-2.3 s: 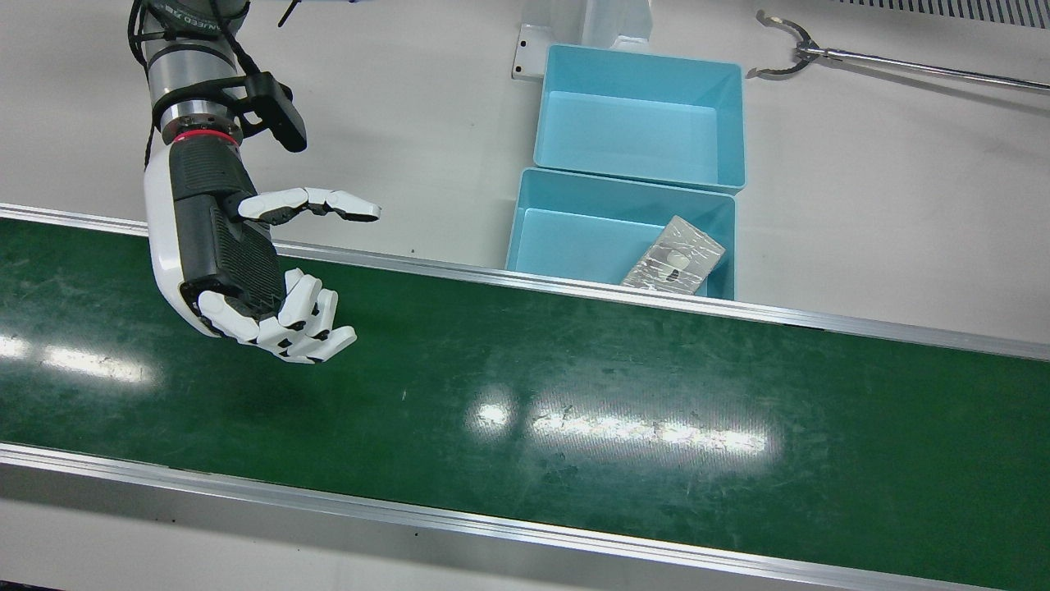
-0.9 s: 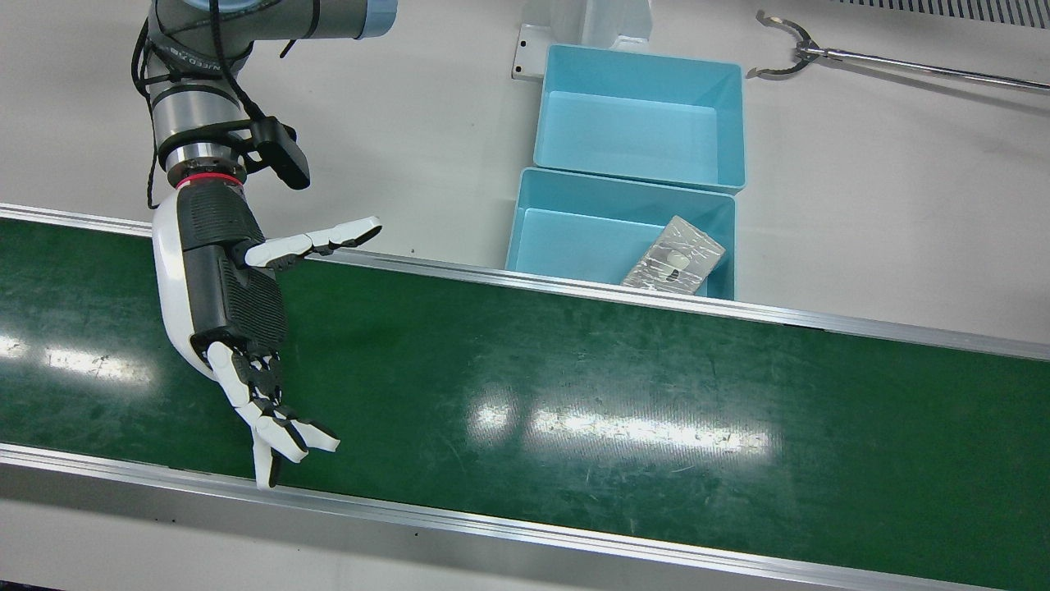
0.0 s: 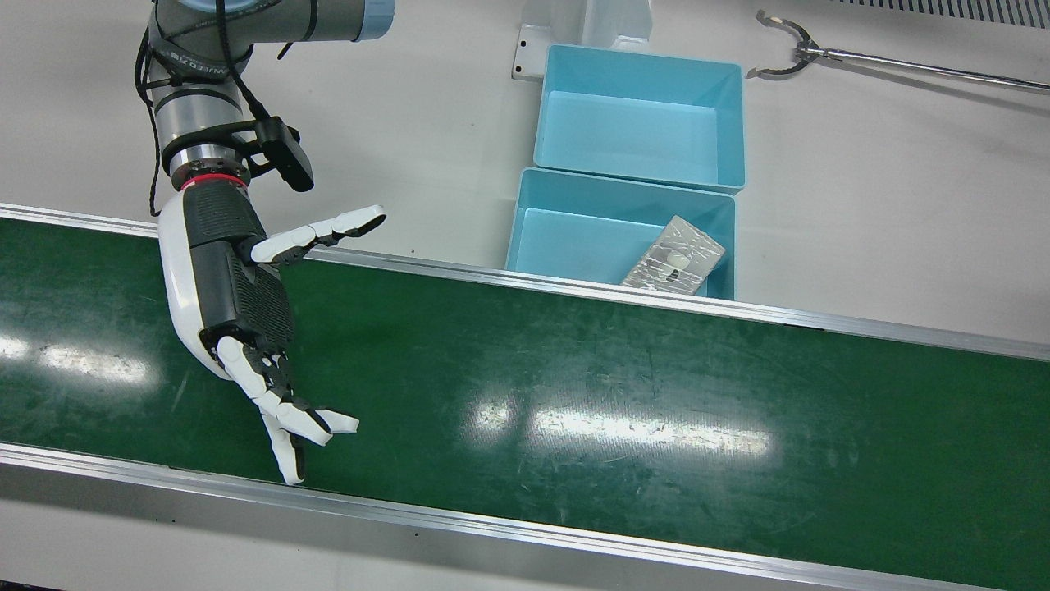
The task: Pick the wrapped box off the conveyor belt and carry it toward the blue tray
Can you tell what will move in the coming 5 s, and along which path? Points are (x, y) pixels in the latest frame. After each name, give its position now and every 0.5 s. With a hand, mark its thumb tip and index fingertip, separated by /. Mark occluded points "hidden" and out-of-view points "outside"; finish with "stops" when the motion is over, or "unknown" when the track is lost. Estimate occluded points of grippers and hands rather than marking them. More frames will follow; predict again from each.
white plastic-wrapped box: hidden hidden hidden hidden hidden (1048, 441) (1024, 435) (996, 429) (956, 424) (919, 418) (883, 413)
white and black robot hand: (384, 213)/(328, 438) (380, 212)/(326, 433) (377, 211)/(324, 427) (372, 212)/(317, 427) (367, 213)/(309, 428) (362, 215)/(301, 430) (354, 214)/(290, 431) (347, 215)/(282, 433) (345, 220)/(279, 440) (345, 224)/(280, 446) (350, 227)/(287, 448)

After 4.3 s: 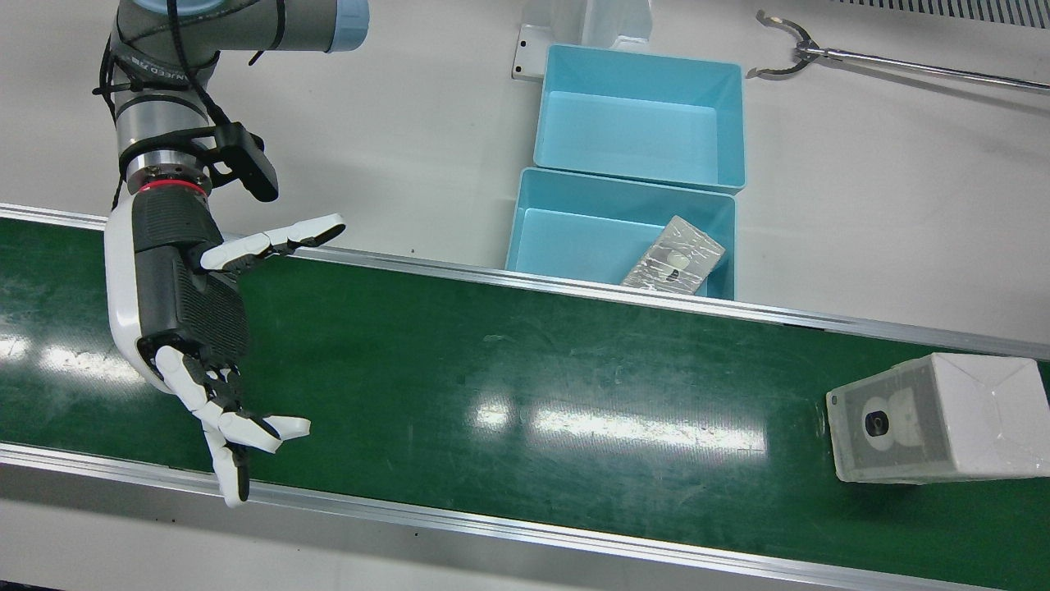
white plastic-wrapped box: (932, 420) (896, 415) (861, 409) (823, 404) (781, 398) (740, 392) (700, 387) (663, 382) (626, 376) (578, 370) (522, 363)
white and black robot hand: (343, 223)/(277, 445) (348, 226)/(285, 447) (353, 229)/(292, 450) (357, 233)/(298, 452) (359, 237)/(300, 454) (361, 241)/(302, 457) (364, 242)/(306, 458) (366, 240)/(312, 457) (368, 237)/(318, 457) (374, 236)/(324, 459) (383, 234)/(331, 463)

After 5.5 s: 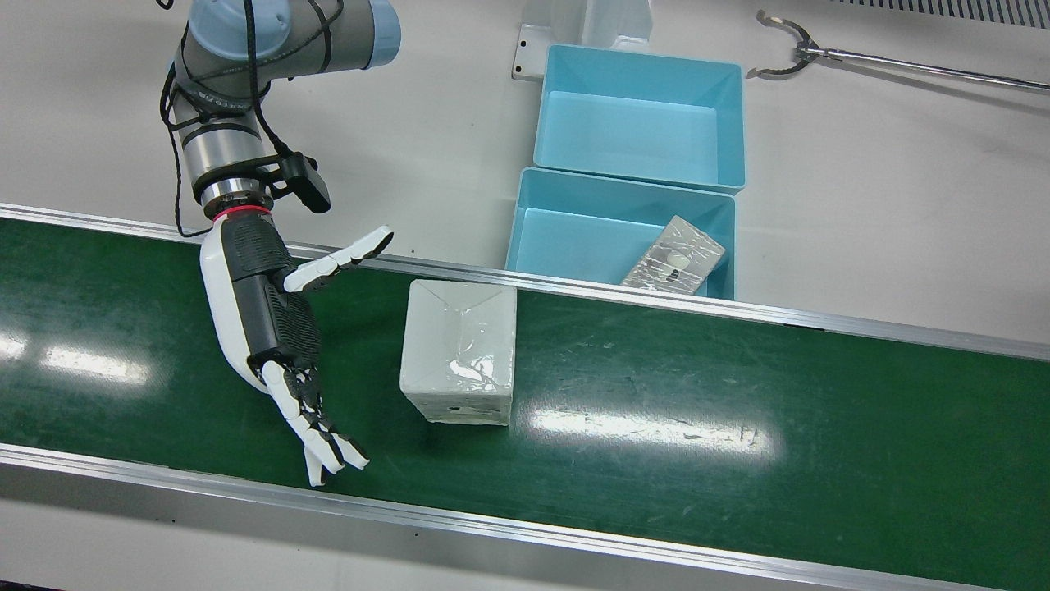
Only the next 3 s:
white plastic-wrapped box: (461, 355) (429, 349) (397, 343) (370, 293) (355, 242) (447, 210) (539, 179)
white and black robot hand: (392, 233)/(338, 468) (412, 241)/(372, 448) (432, 249)/(407, 428) (389, 217)/(365, 391) (355, 182)/(332, 352) (446, 150)/(423, 306) (538, 117)/(513, 260)

